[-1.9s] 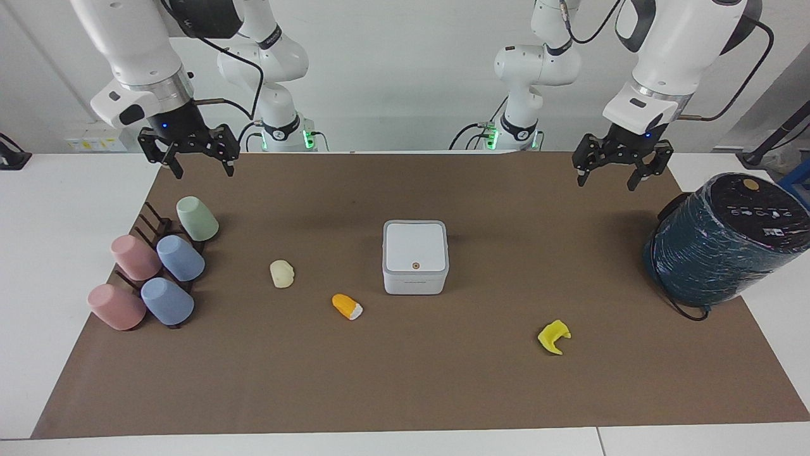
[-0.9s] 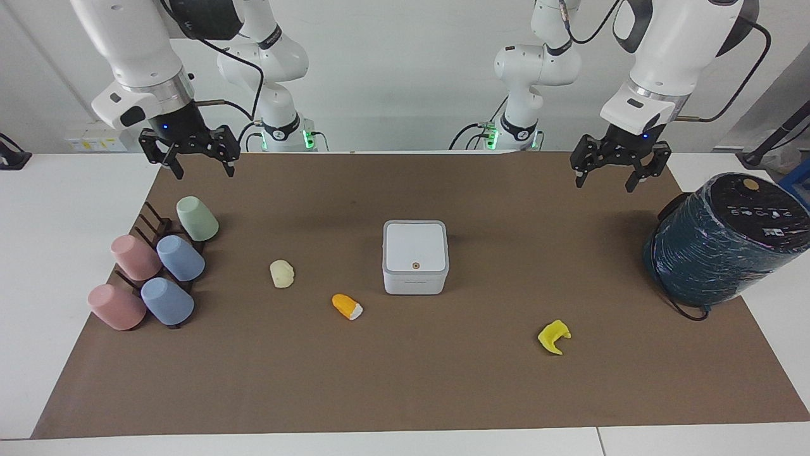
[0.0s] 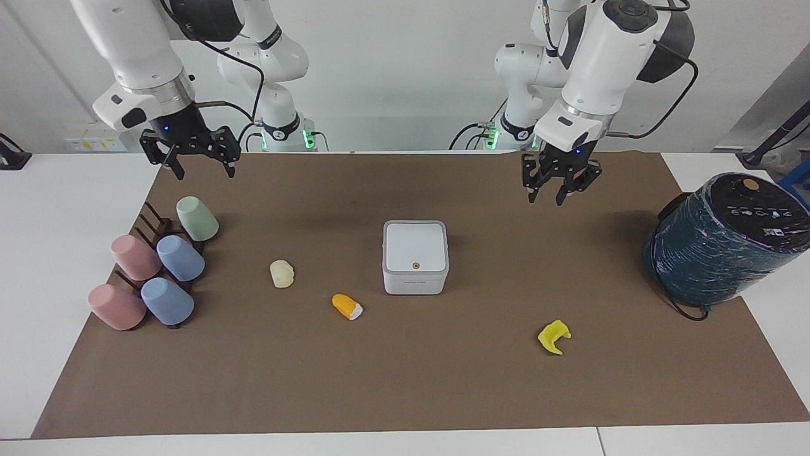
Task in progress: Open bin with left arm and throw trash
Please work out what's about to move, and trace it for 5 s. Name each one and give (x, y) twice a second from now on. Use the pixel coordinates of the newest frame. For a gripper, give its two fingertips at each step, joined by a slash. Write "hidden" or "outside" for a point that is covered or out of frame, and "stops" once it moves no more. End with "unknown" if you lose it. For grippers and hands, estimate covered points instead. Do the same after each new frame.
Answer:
white bin lid: (415, 246) (415, 246) (415, 246) (415, 246) (415, 246) (415, 246) (416, 221) stops
cream lump: (282, 274) (282, 274) (282, 274) (282, 274) (282, 274) (280, 275) (275, 272) (291, 252) (378, 246) (404, 251) (404, 253)
robot's left gripper: (533, 199)/(562, 201) (494, 221)/(494, 221) (456, 241)/(457, 241) (424, 257)/(424, 257) (418, 266)/(419, 266) (416, 266)/(417, 266) (444, 261)/(445, 261) (505, 278)/(505, 278) (521, 301)/(545, 298) (539, 327)/(575, 325) (555, 341)/(594, 345)
robot's right gripper: (183, 176)/(230, 175) (185, 178)/(232, 176) (205, 220)/(249, 215) (253, 272)/(291, 262) (257, 279)/(293, 267) (268, 277)/(288, 269) (271, 271)/(278, 269) (287, 246)/(291, 245) (376, 241)/(380, 240) (405, 247)/(409, 246) (399, 247)/(415, 246)

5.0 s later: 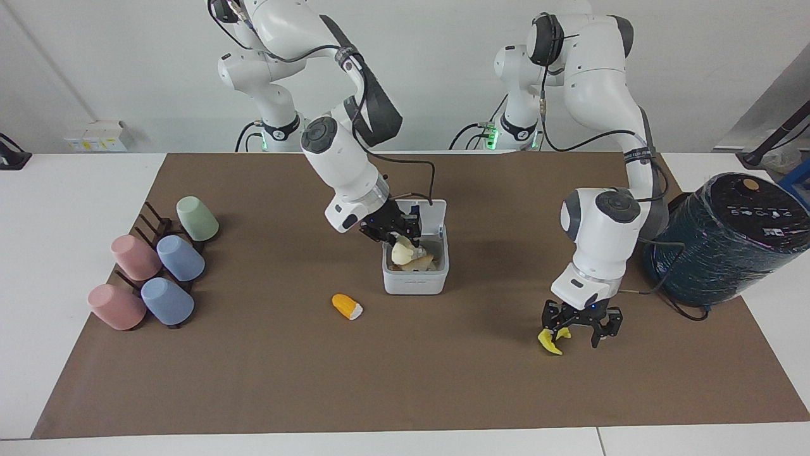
orange and white piece: (347, 307) (347, 307) (347, 307) (347, 307) (348, 307) (348, 303) (334, 282) (334, 261) (375, 247) (408, 247) (411, 254)
yellow scrap: (553, 337) (554, 337) (554, 336) (550, 331) (516, 309) (462, 274) (430, 256) (417, 265) stops
robot's left gripper: (555, 341)/(594, 346) (540, 336)/(576, 342) (539, 336)/(563, 340) (551, 337)/(552, 337) (512, 311)/(514, 311) (460, 272)/(461, 272) (420, 254)/(432, 255) (415, 248)/(451, 250) (483, 239)/(520, 238) (554, 221)/(594, 225) (592, 191)/(634, 199)
robot's right gripper: (398, 247)/(416, 245) (384, 246)/(419, 242) (334, 273)/(372, 257) (331, 312)/(362, 289) (338, 317)/(365, 294) (346, 313)/(357, 304) (330, 291)/(343, 284) (329, 265)/(344, 261) (372, 249)/(385, 247) (409, 243)/(422, 243) (407, 253)/(420, 253)

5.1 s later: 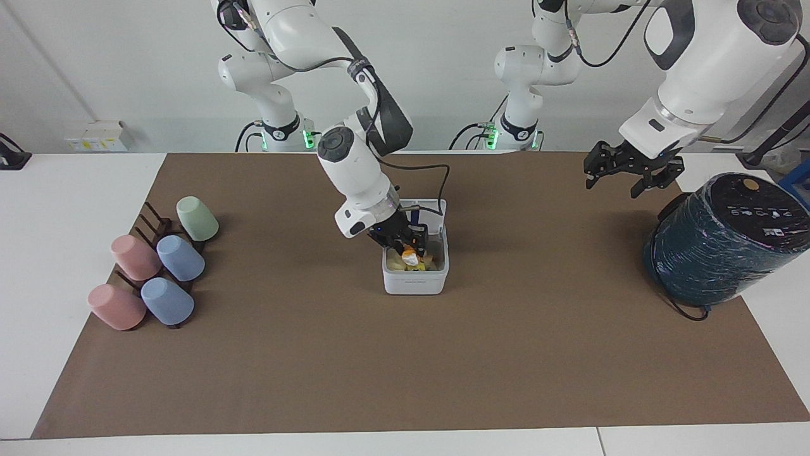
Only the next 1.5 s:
robot's right gripper: (404, 254)/(421, 255) (394, 242)/(428, 241) (299, 239)/(340, 240) (201, 228)/(246, 229)

